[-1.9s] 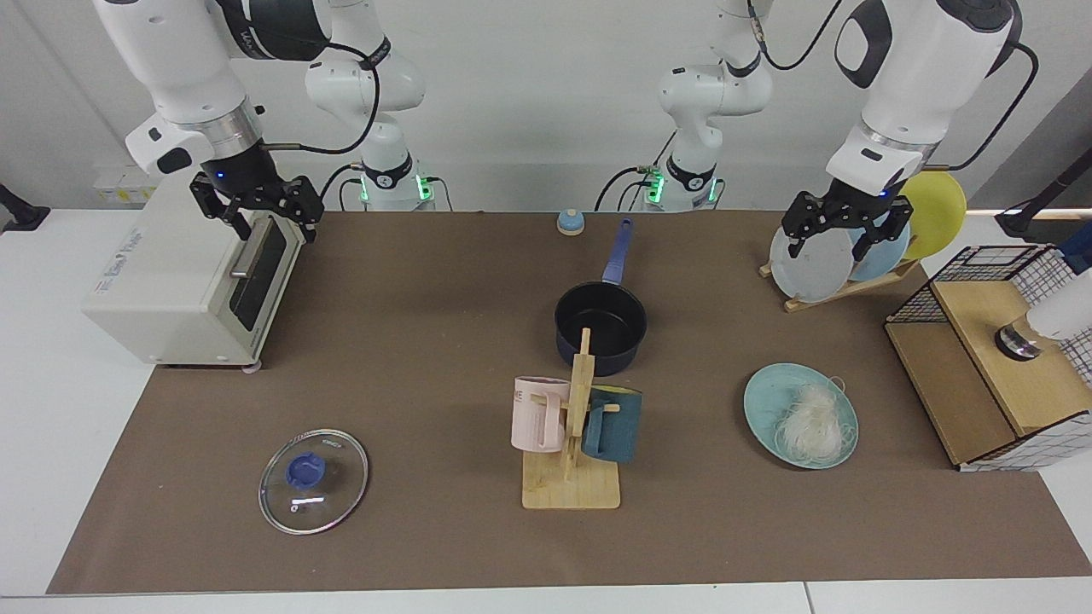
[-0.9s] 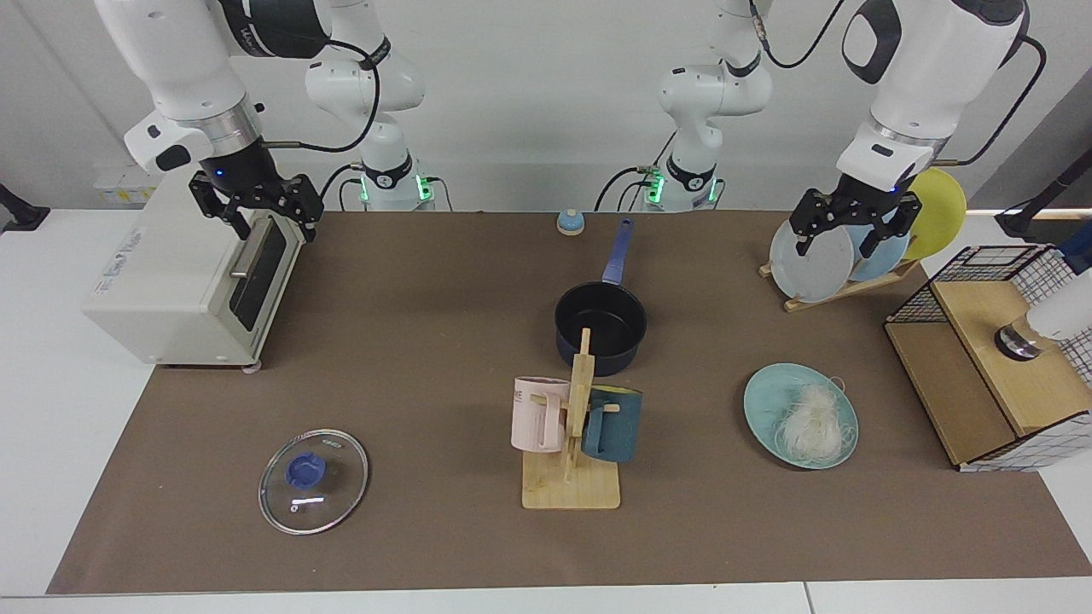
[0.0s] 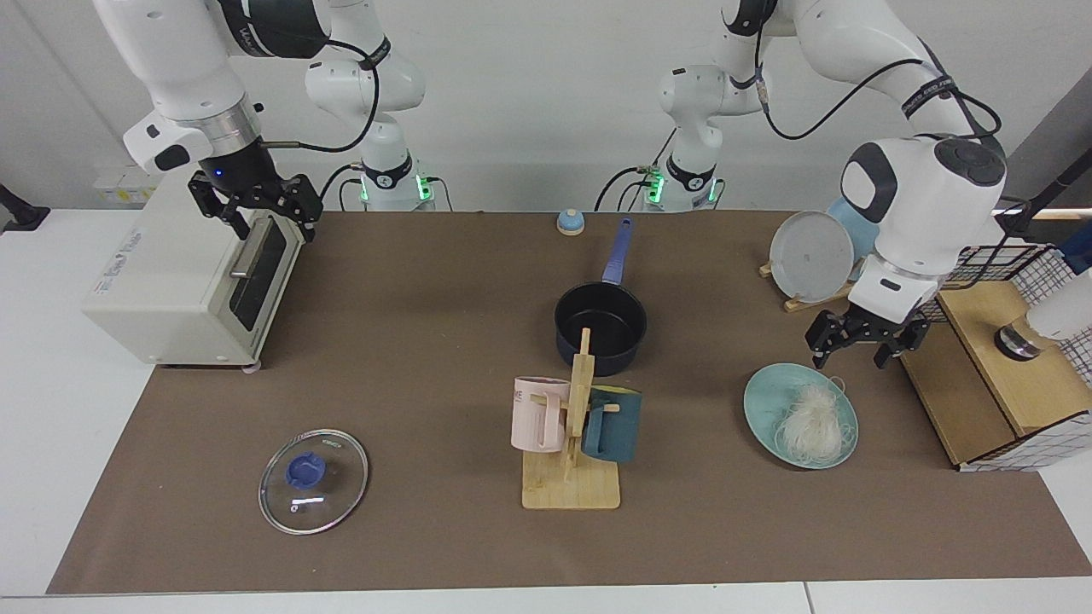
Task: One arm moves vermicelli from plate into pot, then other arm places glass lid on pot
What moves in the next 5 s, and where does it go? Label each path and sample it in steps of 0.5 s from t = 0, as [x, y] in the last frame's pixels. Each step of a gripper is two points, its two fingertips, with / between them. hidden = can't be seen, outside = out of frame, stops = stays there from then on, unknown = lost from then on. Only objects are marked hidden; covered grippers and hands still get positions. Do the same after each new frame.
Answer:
white vermicelli bundle: [812, 425] [812, 425] [814, 432] [819, 438] [831, 424] [837, 352] [785, 309] [694, 306] [631, 335] [622, 338] [617, 336]
robot's left gripper: [819, 362]/[876, 362] [794, 406]/[845, 406] [779, 424]/[828, 424] [791, 436]/[815, 436] [805, 423]/[823, 423] [811, 344]/[829, 345] [789, 300]/[806, 300] [660, 295]/[676, 294] [613, 335]/[627, 333] [602, 337]/[616, 334] [597, 337]/[618, 333]
robot's right gripper: [249, 237]/[310, 239] [248, 237]/[310, 240] [246, 241]/[307, 243] [243, 242]/[305, 245] [238, 244]/[300, 246] [225, 266]/[290, 269] [230, 379]/[295, 381] [262, 474]/[323, 474] [276, 484]/[333, 484] stops

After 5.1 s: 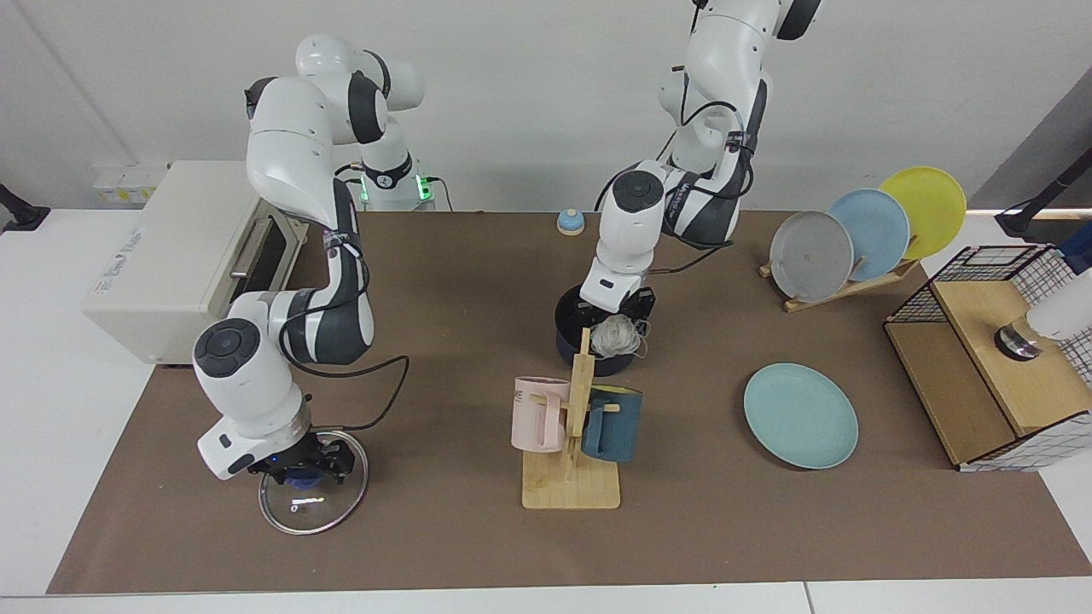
glass lid with blue knob: [312, 481] [316, 480] [321, 465] [393, 402] [520, 320] [567, 302] [601, 309] stops
robot's left gripper: [592, 337]/[624, 330] [627, 331]/[674, 321] [751, 343]/[805, 341] [815, 335]/[871, 335] [815, 284]/[875, 283] [806, 264]/[864, 260] stops
robot's right gripper: [285, 481]/[340, 481] [293, 482]/[328, 482] [303, 475]/[329, 474] [386, 403]/[412, 405] [509, 317]/[533, 322] [554, 301]/[577, 306] [590, 309]/[611, 313] [594, 318]/[615, 322] stops

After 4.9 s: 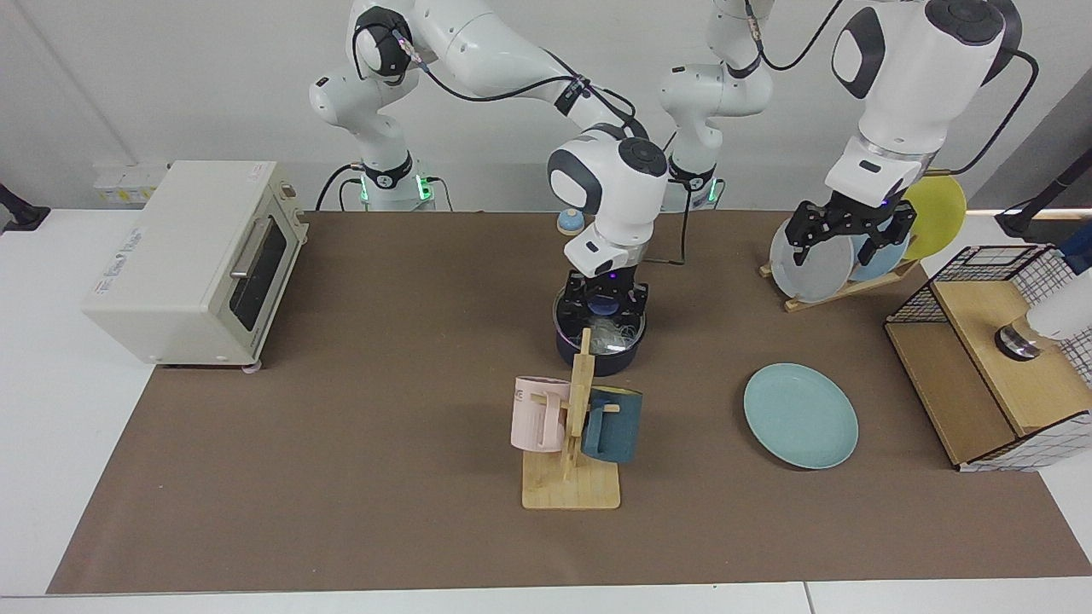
robot's right gripper: [588, 317]/[609, 321] [589, 318]/[610, 322] [574, 314]/[620, 323] [524, 281]/[576, 291] [404, 249]/[463, 260] [300, 231]/[360, 242] [290, 237]/[348, 248] [277, 244]/[335, 255] [277, 246]/[335, 257] [270, 249]/[329, 260] [261, 249]/[319, 261]

